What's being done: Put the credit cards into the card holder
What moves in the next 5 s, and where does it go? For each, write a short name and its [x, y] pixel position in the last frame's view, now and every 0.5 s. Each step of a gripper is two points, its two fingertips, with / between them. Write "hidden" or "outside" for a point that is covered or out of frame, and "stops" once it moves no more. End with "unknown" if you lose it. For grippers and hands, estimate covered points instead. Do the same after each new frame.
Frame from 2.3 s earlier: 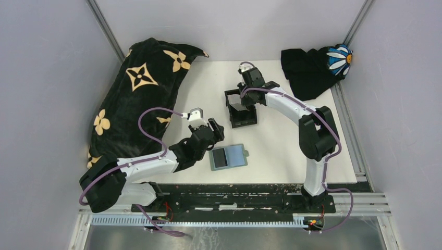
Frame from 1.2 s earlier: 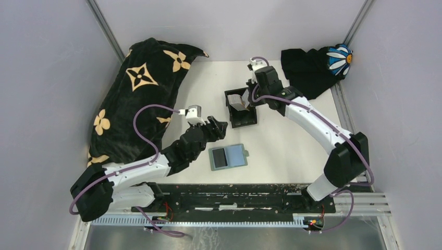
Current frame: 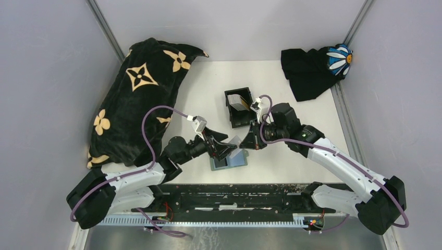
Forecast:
silver credit card: [235, 146] [233, 148] [230, 152] [227, 153] [223, 155] stops
robot's left gripper: [228, 136]/[236, 145] [230, 140]/[234, 147] [230, 144]/[230, 144] [221, 144]/[221, 144] [220, 148]/[220, 148] [219, 153]/[219, 153] stops

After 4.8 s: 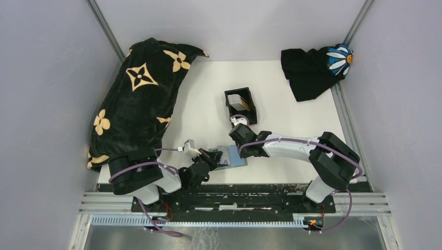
silver credit card: [223, 156] [223, 156] [224, 157] [226, 158] [231, 158] [231, 158] [232, 158] [233, 158] hidden hidden hidden
robot's left gripper: [221, 151]/[221, 151] [221, 152]/[221, 152] [223, 153]/[223, 153] [225, 153]/[225, 153] [230, 154]/[231, 153] [227, 155]/[230, 153] [225, 155]/[230, 153] [225, 156]/[232, 153] [223, 156]/[236, 153] [224, 157]/[236, 155] [222, 159]/[235, 157]

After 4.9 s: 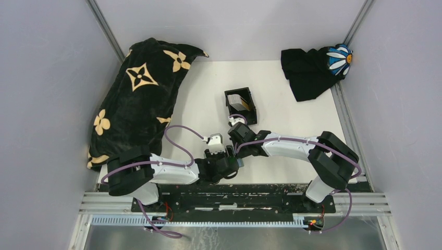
robot's left gripper: [222, 158]/[235, 156] [223, 159]/[232, 157] [224, 158]/[233, 157] [225, 156]/[233, 156] [226, 155]/[234, 154] [223, 155]/[233, 153] [217, 150]/[228, 148] [204, 154]/[214, 152] stops
robot's right gripper: [238, 153]/[238, 153] [237, 153]/[237, 153] [237, 154]/[237, 154] [237, 154]/[237, 154] [237, 154]/[237, 154] [237, 154]/[237, 154] [235, 151]/[236, 150] [235, 123]/[240, 121] [237, 102]/[244, 101] [239, 99]/[246, 98] [236, 100]/[241, 100]

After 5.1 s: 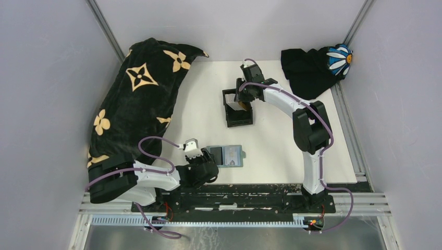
gold credit card: [242, 105] [239, 106] [238, 106] [238, 106] [238, 106] [239, 105] [239, 103] [239, 112] [237, 138] [234, 150] [231, 161]
robot's left gripper: [205, 157]/[212, 154] [208, 157]/[215, 155] [209, 157]/[216, 154] [209, 157]/[216, 154] [209, 157]/[216, 154] [210, 157]/[216, 154] [207, 155]/[215, 153] [208, 145]/[218, 144] [217, 142]/[229, 146] [221, 149]/[231, 158] [223, 152]/[231, 161]
robot's right gripper: [235, 100]/[239, 100] [233, 100]/[236, 101] [234, 101]/[234, 101] [234, 101]/[235, 101] [235, 101]/[235, 101] [236, 100]/[236, 100] [242, 99]/[242, 99] [242, 102]/[242, 102] [241, 141]/[241, 141] [239, 153]/[239, 153] [235, 155]/[235, 155]

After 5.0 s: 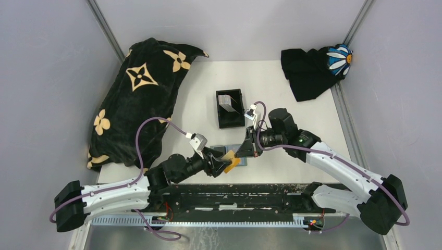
gold credit card: [231, 162] [228, 163] [226, 164] [226, 161] [223, 152] [222, 146] [220, 146] [220, 145] [220, 144] [221, 144] [228, 146]
robot's left gripper: [223, 152]/[231, 160] [227, 155]/[227, 156] [226, 156]/[227, 157] [226, 155]/[226, 155] [222, 144]/[222, 144] [220, 139]/[220, 139] [216, 139]/[216, 139] [217, 139]/[217, 139] [218, 138]/[218, 138] [215, 139]/[217, 138] [207, 145]/[212, 142]
robot's right gripper: [235, 155]/[235, 155] [233, 156]/[233, 156] [230, 155]/[230, 155] [230, 152]/[231, 151] [231, 141]/[234, 139] [228, 142]/[232, 141] [227, 142]/[231, 141] [223, 142]/[226, 141] [221, 143]/[224, 143] [221, 143]/[221, 143] [229, 144]/[229, 144]

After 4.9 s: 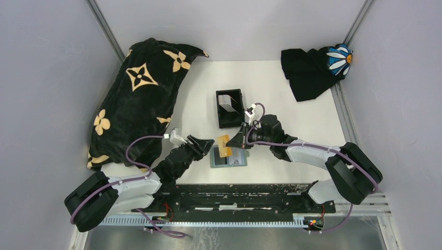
gold credit card: [224, 146] [239, 148] [244, 150] stops
robot's left gripper: [208, 143]/[213, 140] [208, 149]/[209, 148] [208, 152]/[208, 152] [208, 154]/[208, 154] stops
robot's right gripper: [227, 144]/[227, 144] [240, 147]/[240, 147] [245, 149]/[245, 149] stops

